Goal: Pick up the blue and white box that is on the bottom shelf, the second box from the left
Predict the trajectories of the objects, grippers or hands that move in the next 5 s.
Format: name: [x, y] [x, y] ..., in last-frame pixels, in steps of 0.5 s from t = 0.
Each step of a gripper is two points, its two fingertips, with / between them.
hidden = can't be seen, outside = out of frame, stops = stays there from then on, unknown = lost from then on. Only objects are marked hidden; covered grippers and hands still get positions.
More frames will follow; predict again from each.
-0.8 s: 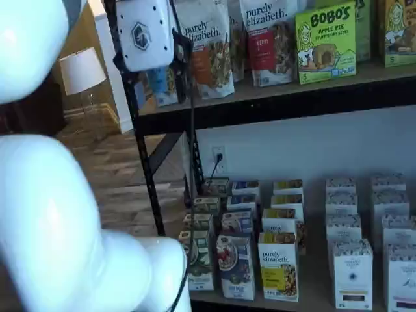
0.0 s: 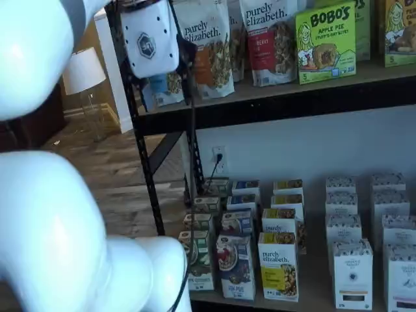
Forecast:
gripper: [151, 105]/[187, 98] [161, 122]/[195, 116] [168, 152]/[201, 148] [173, 184]/[205, 182] [178, 212]/[209, 211] [182, 222]/[211, 221] [185, 226]/[214, 225] [190, 231]/[218, 230] [194, 242]/[222, 242] [197, 249]/[223, 250] [200, 251]/[226, 252]

